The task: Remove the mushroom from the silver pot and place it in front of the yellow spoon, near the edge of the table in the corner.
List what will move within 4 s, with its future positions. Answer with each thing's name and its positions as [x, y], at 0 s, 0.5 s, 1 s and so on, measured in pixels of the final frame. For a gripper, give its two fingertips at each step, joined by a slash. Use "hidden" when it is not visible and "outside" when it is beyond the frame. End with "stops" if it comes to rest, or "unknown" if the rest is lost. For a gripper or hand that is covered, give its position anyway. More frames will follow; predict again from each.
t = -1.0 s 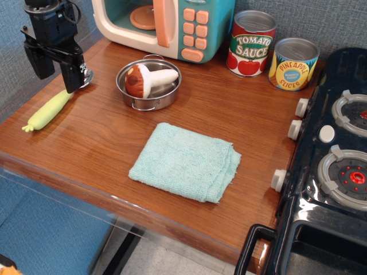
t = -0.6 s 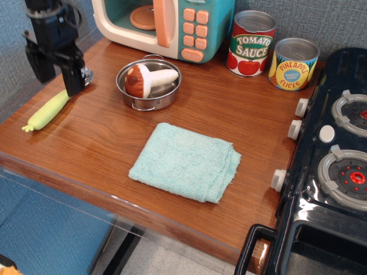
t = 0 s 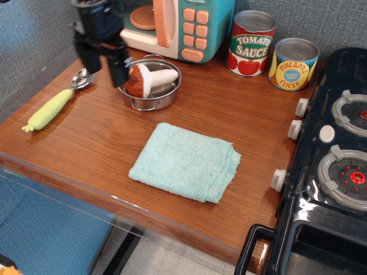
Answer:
plush mushroom with brown cap: [149, 81] [149, 81] [150, 82] [150, 80] [112, 49] [62, 85] [55, 122] [56, 132] [56, 128]
black robot gripper: [94, 71]/[120, 84] [123, 67]/[148, 80] [128, 78]/[154, 93] [128, 76]/[150, 87] [91, 44]/[110, 53] [39, 80]/[59, 89] [32, 117]/[52, 128] [34, 123]/[56, 135] [35, 92]/[64, 108]

